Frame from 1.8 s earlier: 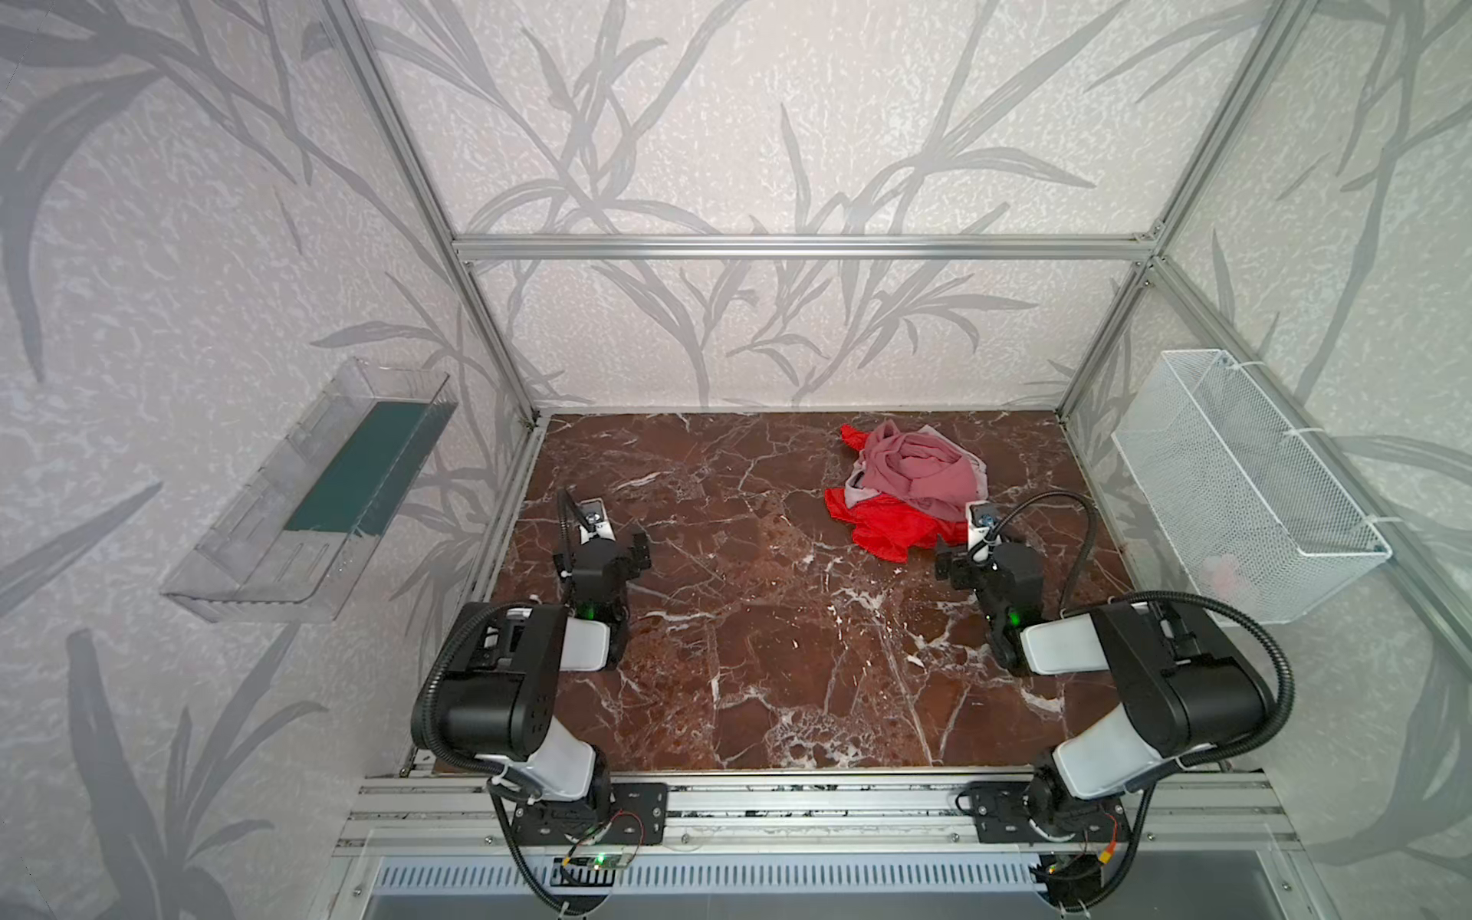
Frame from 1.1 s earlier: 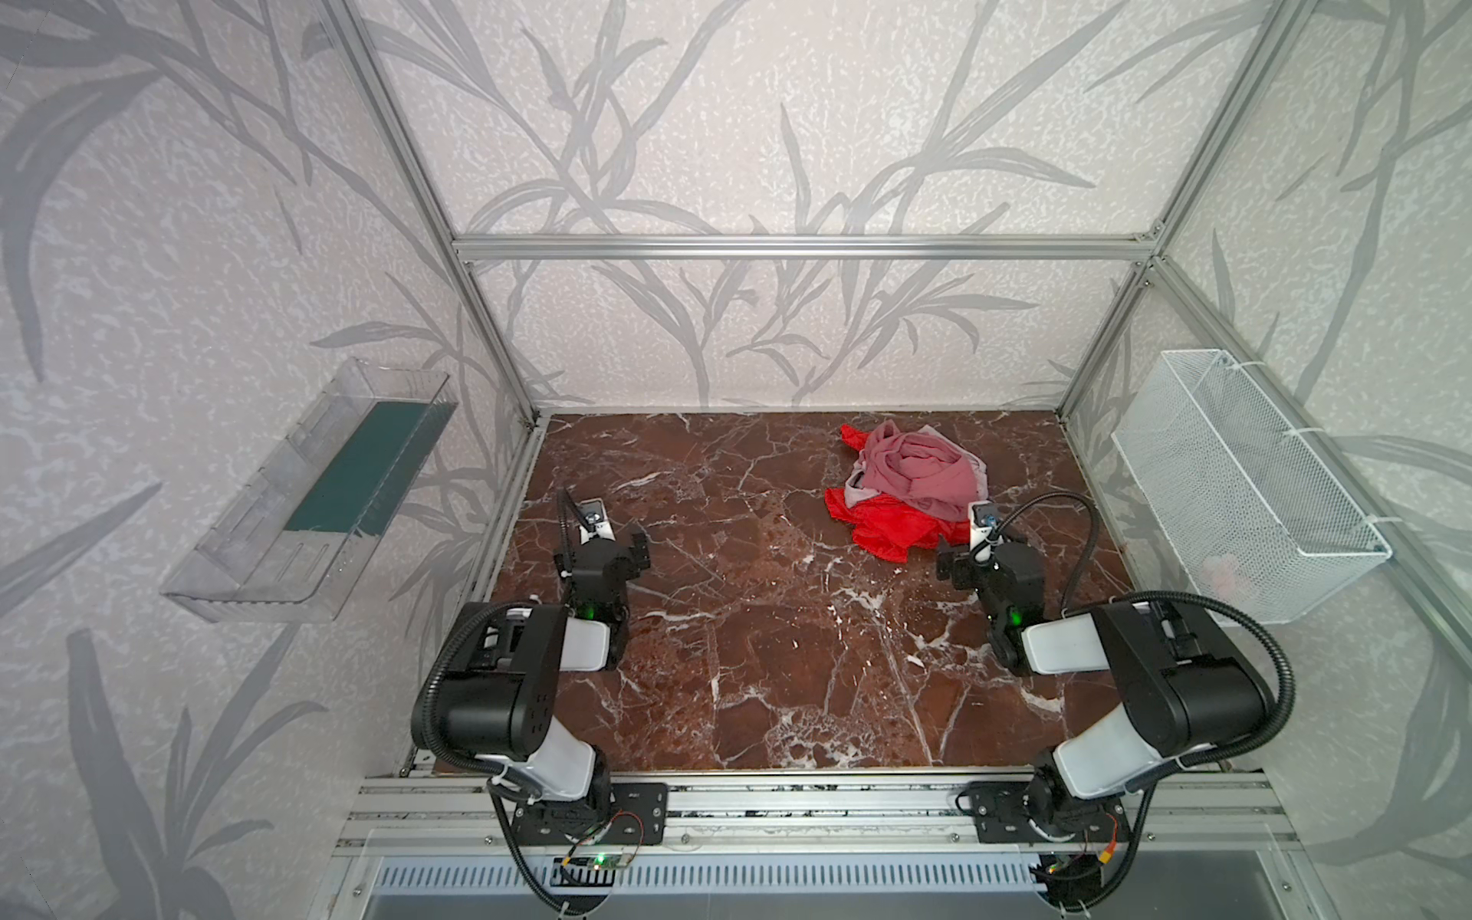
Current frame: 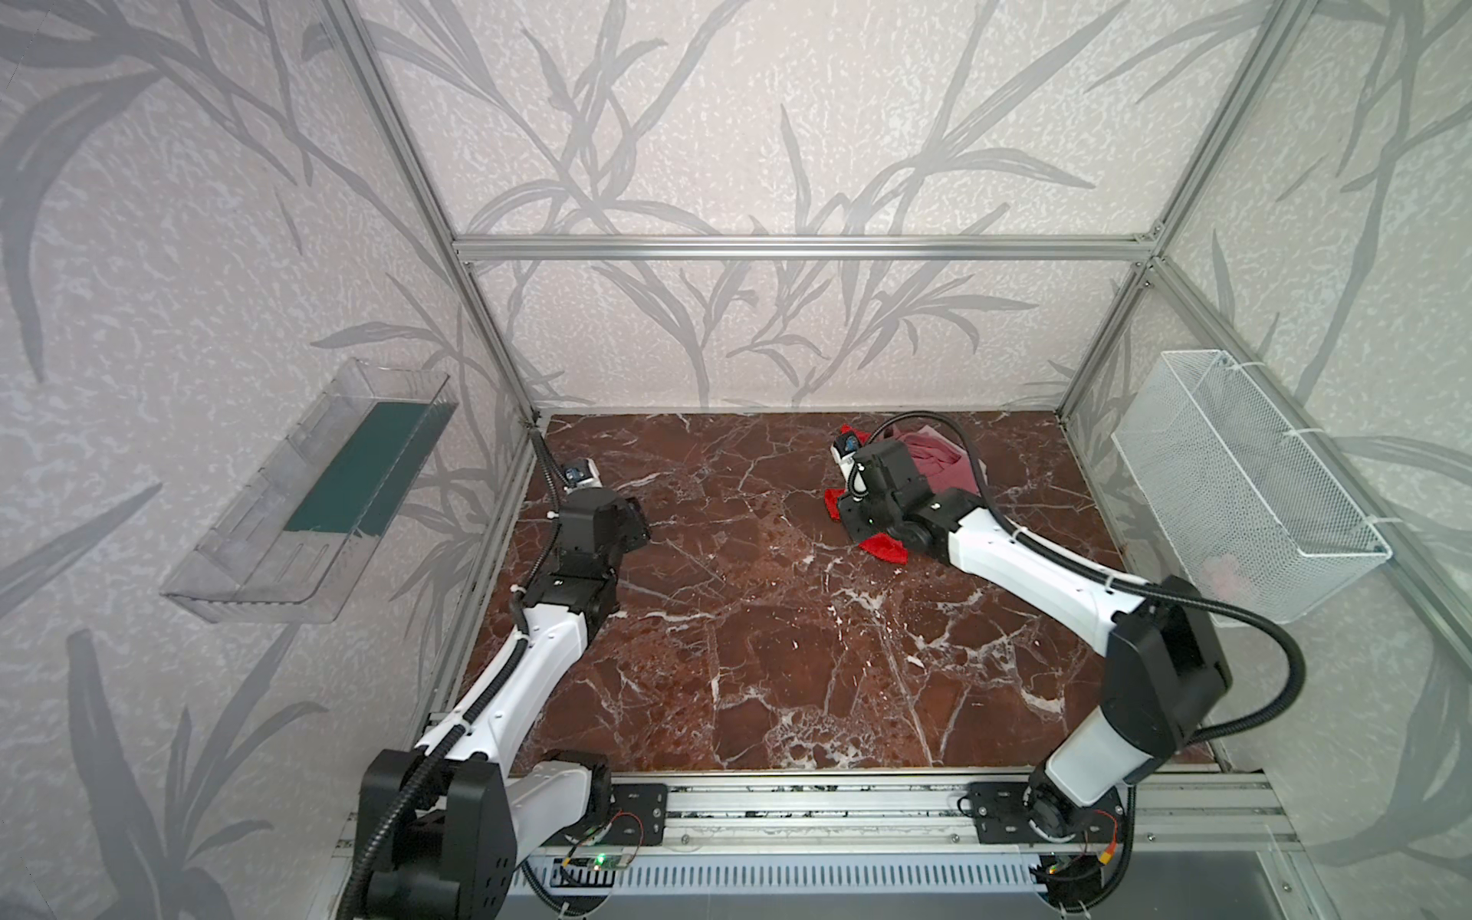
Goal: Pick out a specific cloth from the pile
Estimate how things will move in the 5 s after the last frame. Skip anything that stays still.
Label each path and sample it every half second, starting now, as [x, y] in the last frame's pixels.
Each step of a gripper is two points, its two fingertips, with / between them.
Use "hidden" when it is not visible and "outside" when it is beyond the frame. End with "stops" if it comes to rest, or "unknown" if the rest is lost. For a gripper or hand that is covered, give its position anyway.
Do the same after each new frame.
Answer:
light pink cloth: [913, 474] [913, 474] [913, 474] [913, 474] [914, 472] [915, 467] [913, 446] [920, 424] [909, 414] [842, 486] [733, 568]
red cloth: [890, 511] [890, 511] [890, 511] [890, 511] [891, 512] [892, 515] [876, 536] [856, 550] stops
dark rose cloth: [920, 469] [920, 469] [922, 469] [925, 469] [927, 469] [931, 467] [951, 467] stops
left gripper: [584, 511]/[637, 501] [594, 509]/[645, 501] [598, 508]/[649, 501] [599, 508]/[650, 501] [600, 504]/[650, 497] [598, 495]/[649, 488] [597, 485]/[650, 476] [610, 484]/[661, 479] [612, 485]/[661, 478] [594, 490]/[642, 479] [565, 513]/[614, 494]
right gripper: [842, 506]/[876, 499] [828, 497]/[856, 485] [824, 492]/[848, 479] [830, 491]/[845, 483] [837, 485]/[843, 480] [846, 472]/[853, 467] [917, 374]/[923, 371] [952, 304]/[956, 298] [937, 281]/[940, 274] [848, 302]/[850, 295] [699, 379]/[702, 372]

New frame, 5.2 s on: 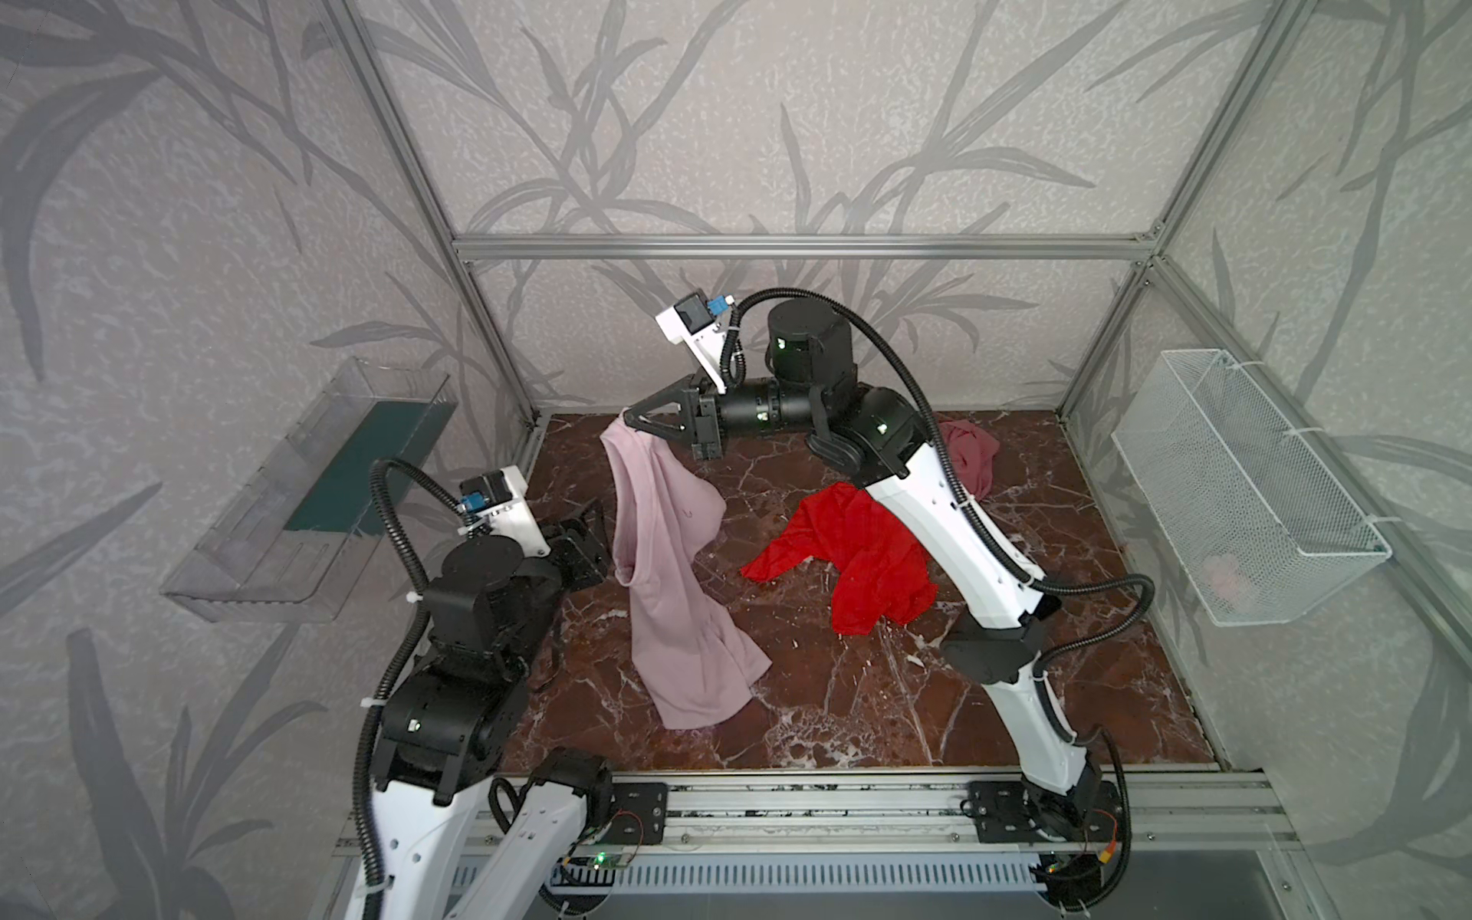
light pink cloth: [674, 582] [655, 612] [653, 612] [653, 612] [653, 612] [654, 611] [665, 606] [677, 602] [660, 600] [644, 591] [649, 586]
left gripper: [547, 527]/[598, 504] [550, 534]/[600, 511] [610, 538]/[655, 529] [690, 605]/[720, 603] [708, 651]/[736, 646] [718, 652]/[741, 645] [725, 625]/[731, 622] [707, 581]/[714, 578] [669, 550]/[676, 547] [642, 520]/[649, 517] [635, 506]/[642, 504]
right gripper: [623, 421]/[626, 414] [586, 501]/[589, 488] [660, 472]/[662, 458] [803, 543]/[796, 529] [826, 573]/[817, 554] [835, 582]/[824, 561] [837, 582]/[826, 561] [835, 581]/[824, 561] [830, 580]/[819, 559] stops

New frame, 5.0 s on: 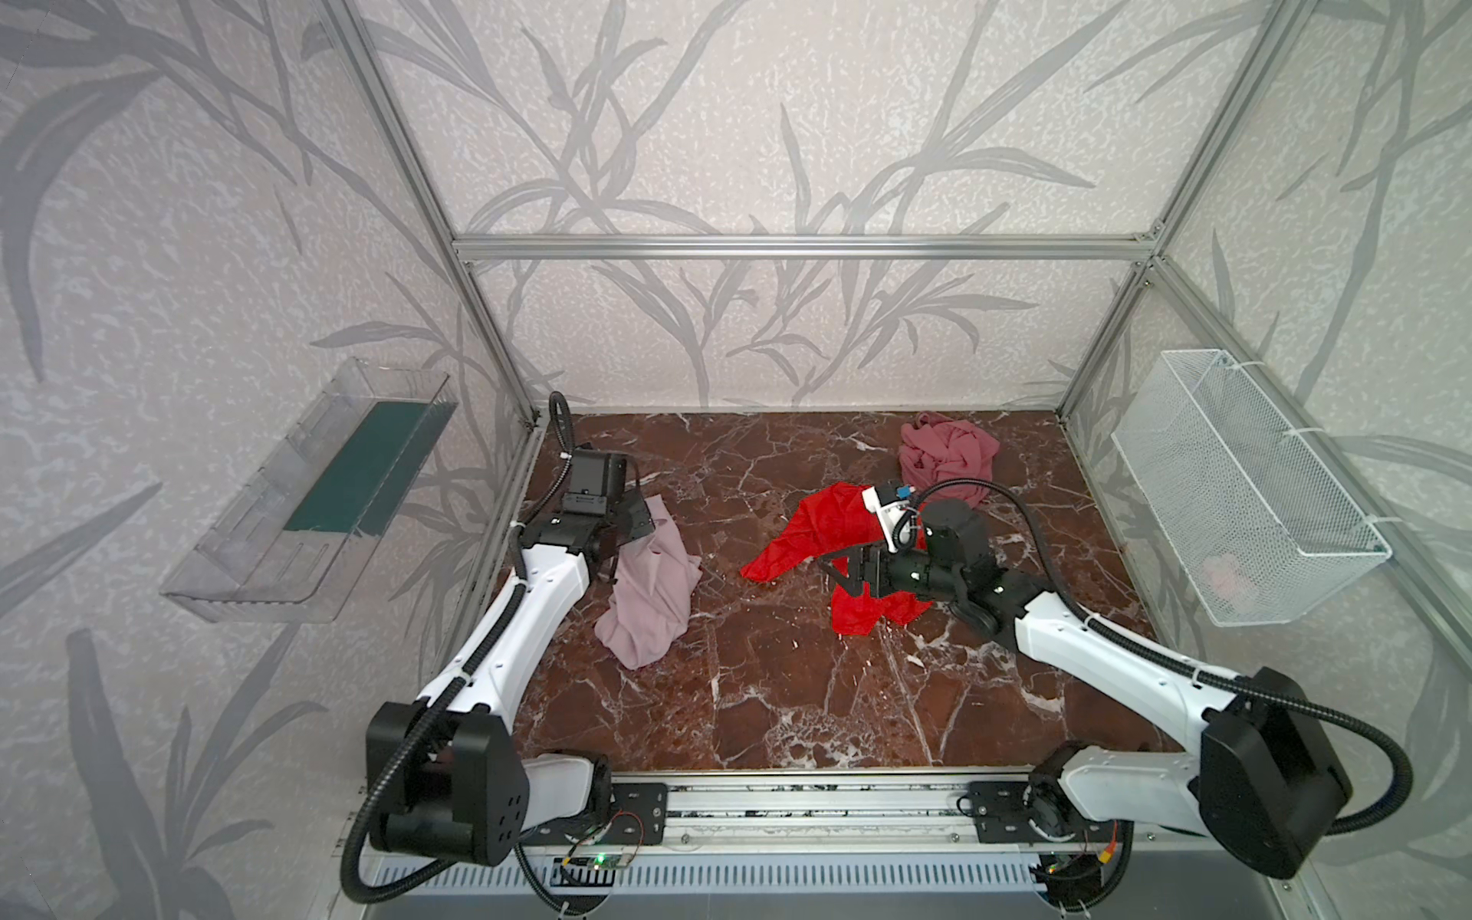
left gripper: [635, 506]/[642, 504] [619, 512]/[650, 506] [610, 516]/[650, 509] [610, 571]/[657, 564] [610, 639]/[656, 632] [616, 656]/[657, 650] [629, 644]/[648, 641] [634, 612]/[643, 609] [637, 560]/[646, 558] [641, 531]/[650, 529] [644, 538]/[656, 534]

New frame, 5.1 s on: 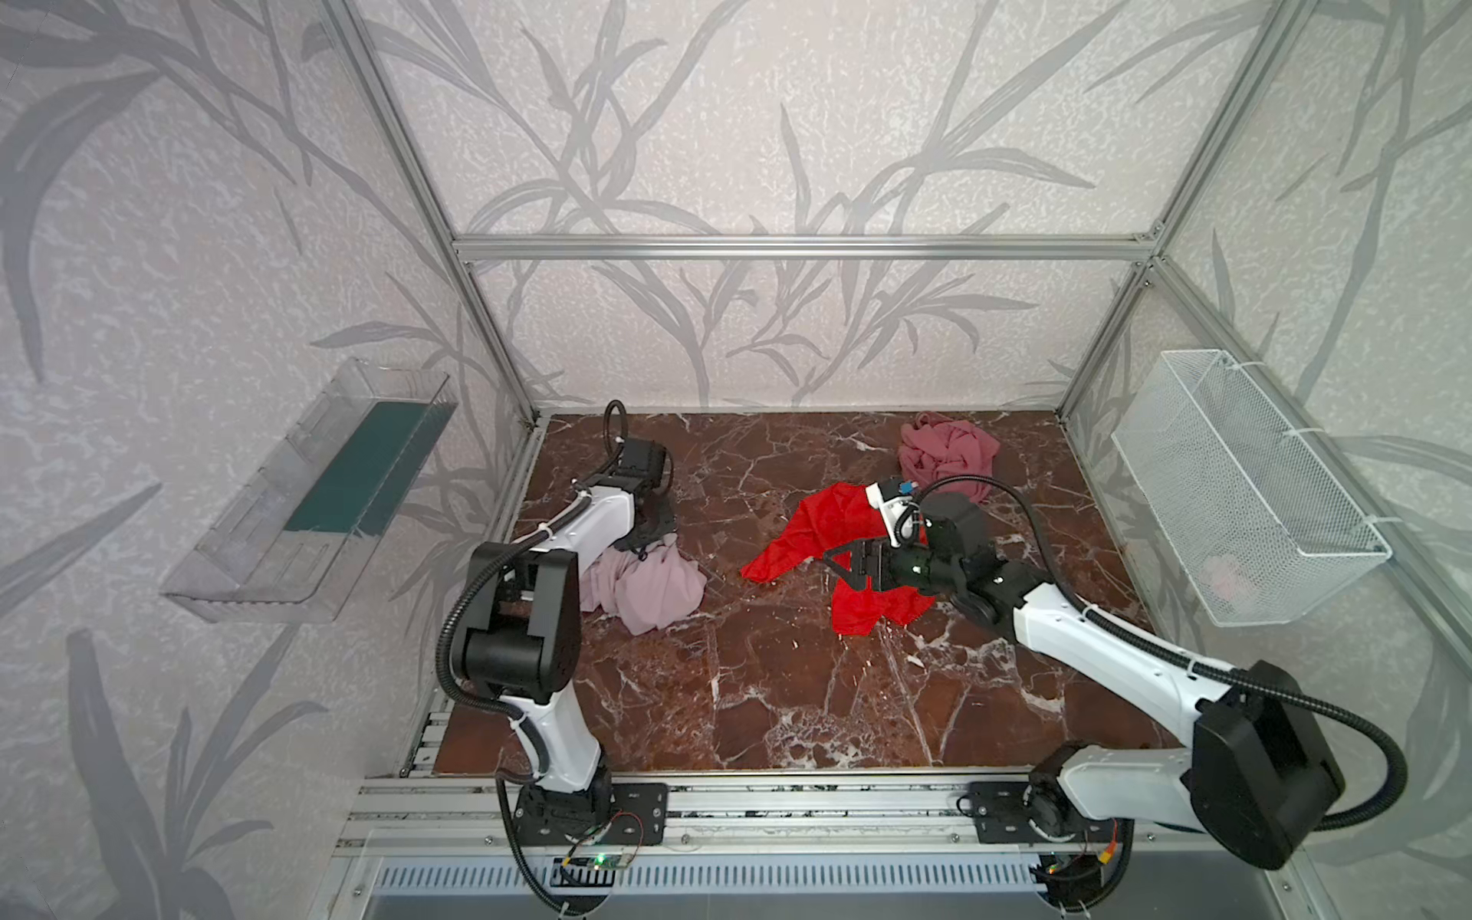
light pink cloth: [639, 584] [639, 582] [644, 579] [639, 566] [618, 543] [603, 516] stops
left gripper: [644, 540]/[658, 536] [627, 522]/[662, 515] [629, 544]/[670, 538] [636, 574]/[674, 567] [620, 542]/[655, 532] [615, 511]/[652, 499] [624, 495]/[672, 485] [594, 523]/[654, 515] [575, 544]/[644, 534] stops
right gripper: [830, 573]/[819, 554] [838, 571]/[827, 550] [843, 569]/[831, 548] [838, 565]/[827, 545] [824, 552]/[814, 534] [833, 542]/[823, 523] [892, 537]/[893, 519] [962, 552]/[1008, 546] [946, 559]/[1011, 552] stops

